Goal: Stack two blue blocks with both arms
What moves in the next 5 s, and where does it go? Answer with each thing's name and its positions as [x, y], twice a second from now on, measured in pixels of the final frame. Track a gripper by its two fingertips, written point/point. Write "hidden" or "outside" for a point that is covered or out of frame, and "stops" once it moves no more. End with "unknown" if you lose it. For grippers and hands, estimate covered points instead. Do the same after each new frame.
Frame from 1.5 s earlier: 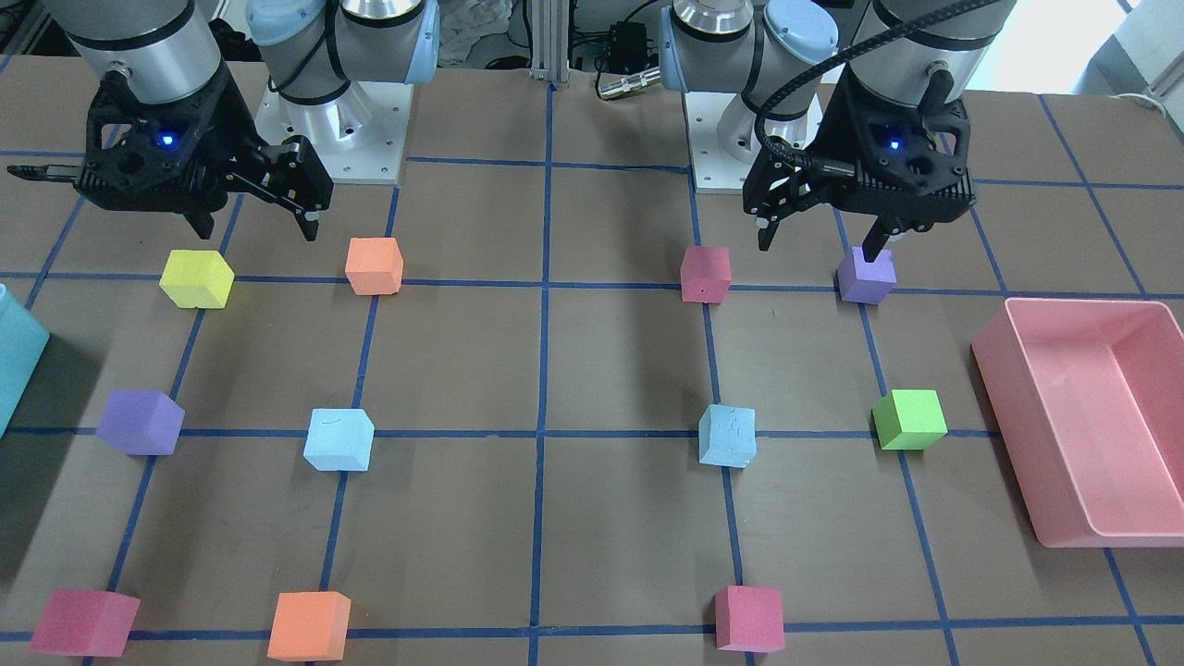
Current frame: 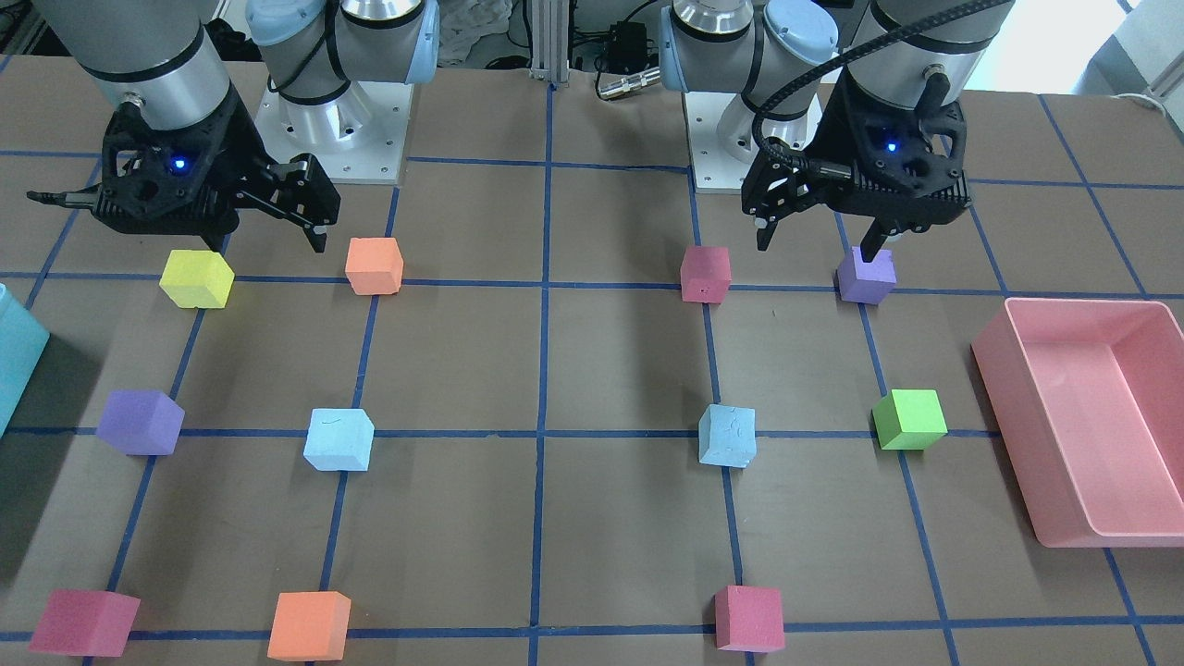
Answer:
light blue block: [339, 438] [339, 443] [339, 448] [339, 450] [346, 457] [385, 497] [423, 536] [462, 549] [499, 558] [529, 564] [529, 563]
light blue block: [727, 435] [727, 435] [727, 435] [727, 435] [727, 435] [727, 435] [727, 435] [727, 437] [727, 439] [725, 443] [716, 458]
robot's left gripper: [857, 259]/[763, 249] [832, 316]/[747, 306] [793, 380]/[720, 373] [775, 416]/[708, 410] [767, 425]/[702, 418] [764, 429]/[699, 425] [764, 431]/[699, 427] [762, 431]/[699, 428] [749, 434]/[708, 431] [749, 439]/[714, 437] [756, 450]/[720, 448]
robot's right gripper: [320, 250]/[227, 249] [329, 335]/[243, 334] [350, 414]/[272, 414] [369, 433]/[297, 434] [370, 434]/[318, 435] [361, 459]/[316, 459] [433, 514]/[386, 510] [524, 552]/[478, 547] [548, 552]/[503, 548] [554, 552]/[510, 549] [569, 557]/[495, 552]

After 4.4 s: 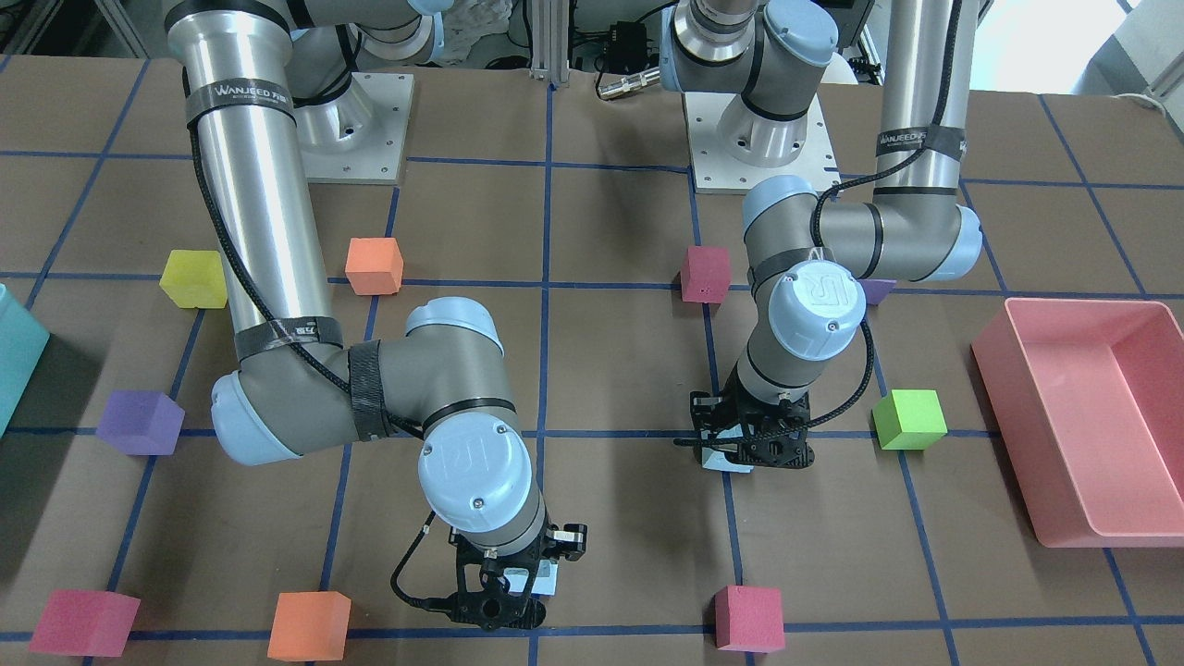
light blue block: [727, 440] [718, 455] [709, 469] [697, 484] [639, 505] [580, 526] [531, 544] stops
robot's left gripper: [748, 437]/[713, 435] [755, 448]/[719, 446] [743, 460]/[704, 459] [700, 485]/[659, 485] [616, 534]/[573, 536] [564, 548]/[522, 550] [557, 540]/[515, 542] [556, 539]/[515, 541] [573, 536]/[497, 540] [599, 522]/[517, 528] [744, 432]/[656, 428]
robot's right gripper: [553, 552]/[510, 549] [567, 556]/[498, 551] [543, 549]/[464, 542] [414, 483]/[326, 473] [355, 333]/[267, 322] [345, 278]/[258, 266] [341, 262]/[250, 255] [336, 256]/[245, 249] [336, 236]/[246, 227] [328, 231]/[239, 221] [326, 230]/[237, 219]

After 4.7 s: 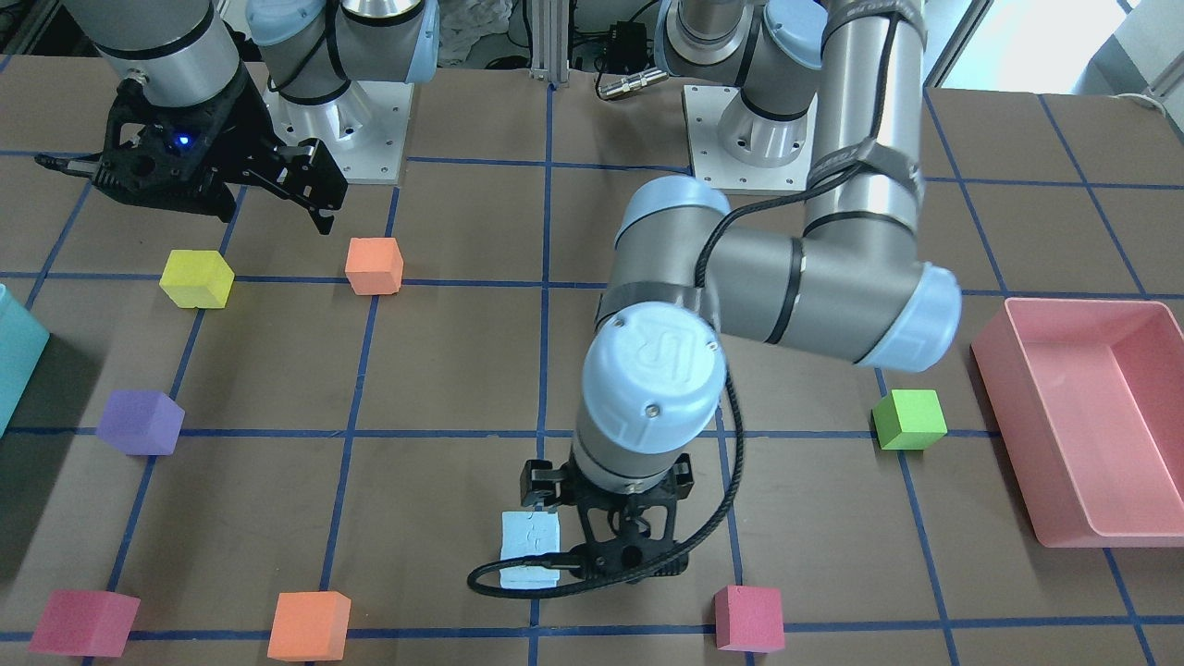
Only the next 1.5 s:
robot's left gripper: [643, 498]/[559, 502] [785, 386]/[696, 375] [818, 289]/[727, 275] [837, 268]/[742, 257]

